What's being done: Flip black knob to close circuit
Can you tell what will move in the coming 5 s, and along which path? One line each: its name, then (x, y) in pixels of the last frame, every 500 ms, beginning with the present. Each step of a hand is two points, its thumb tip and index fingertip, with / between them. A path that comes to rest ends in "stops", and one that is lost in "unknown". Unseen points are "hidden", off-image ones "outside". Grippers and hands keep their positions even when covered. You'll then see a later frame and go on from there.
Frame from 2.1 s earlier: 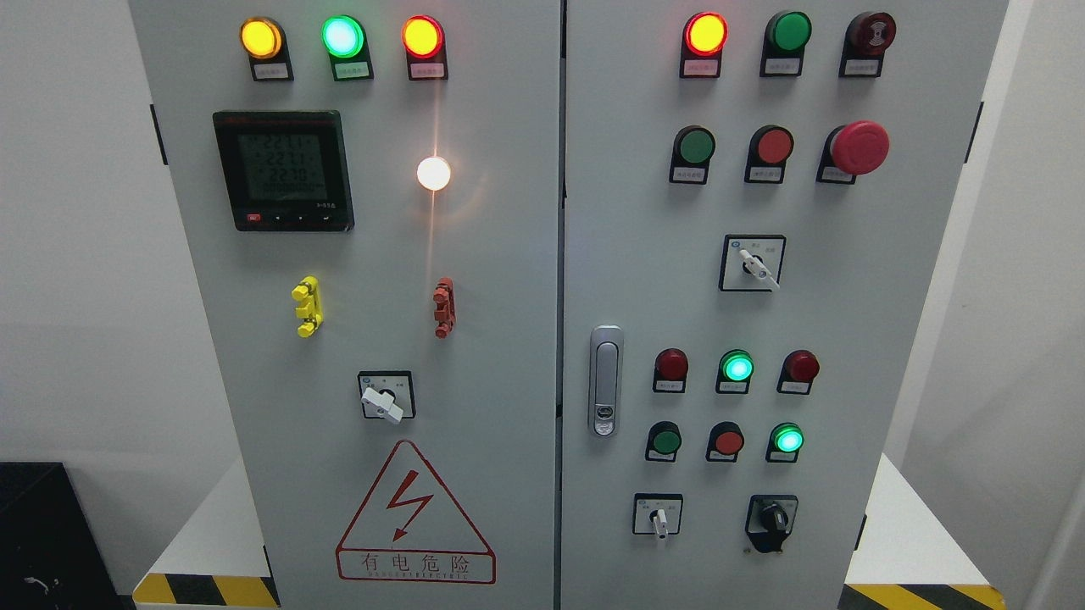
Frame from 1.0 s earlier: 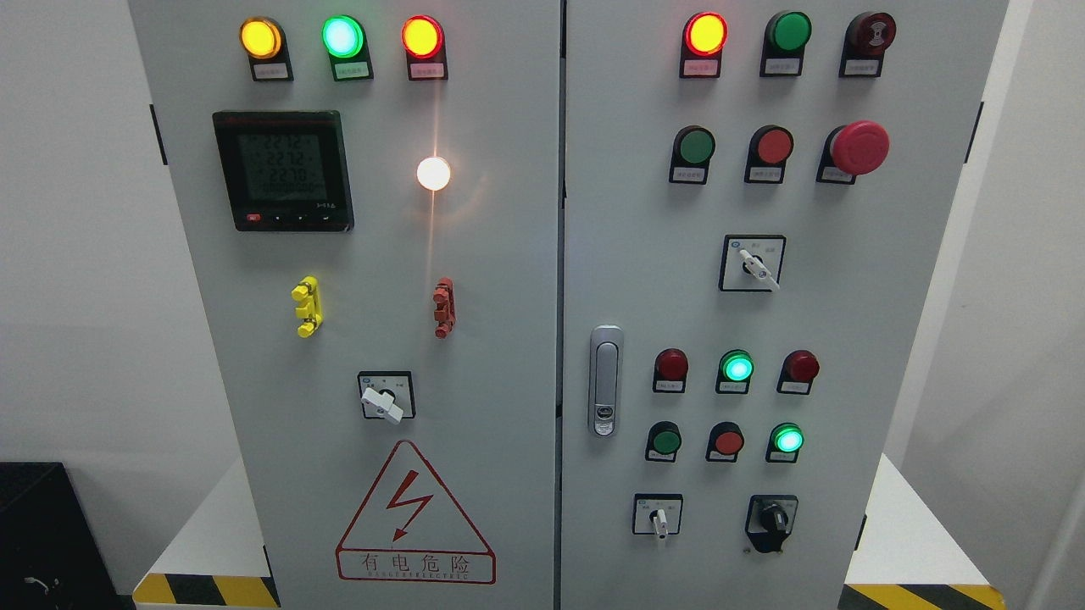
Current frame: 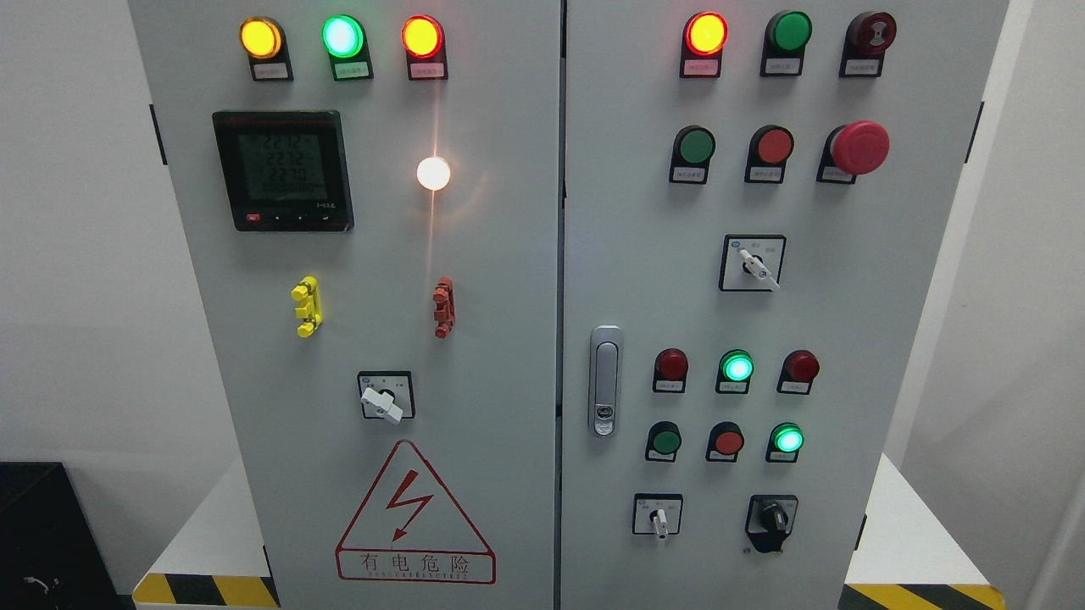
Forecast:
robot hand: outside outside outside outside outside outside outside (739, 595)/(798, 605) (741, 583)/(800, 598) (745, 562)/(803, 586) (748, 547)/(806, 575)

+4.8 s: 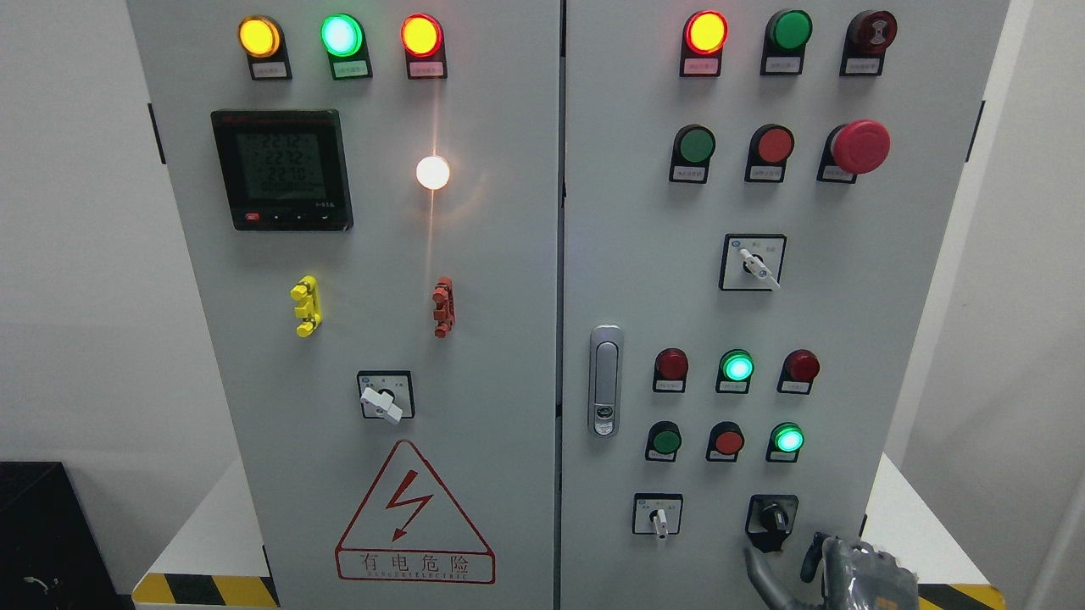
robot hand: (748, 549)/(805, 578) (749, 543)/(807, 571) (755, 540)/(812, 567) (757, 538)/(817, 566) (760, 538)/(819, 566) (762, 537)/(821, 566) (767, 539)/(826, 566) (774, 542)/(832, 566) stops

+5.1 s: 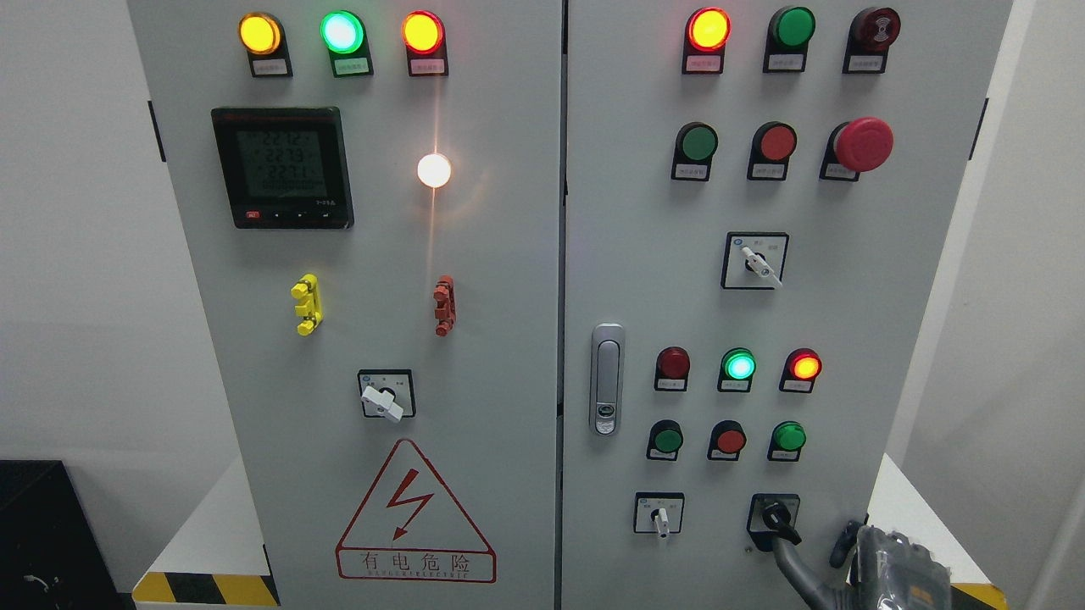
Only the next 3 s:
robot hand: (778, 542)/(836, 563) (765, 537)/(825, 561) (754, 545)/(811, 564) (744, 558)/(797, 569) (733, 570)/(783, 573) (738, 588)/(779, 564) (750, 604)/(794, 562)

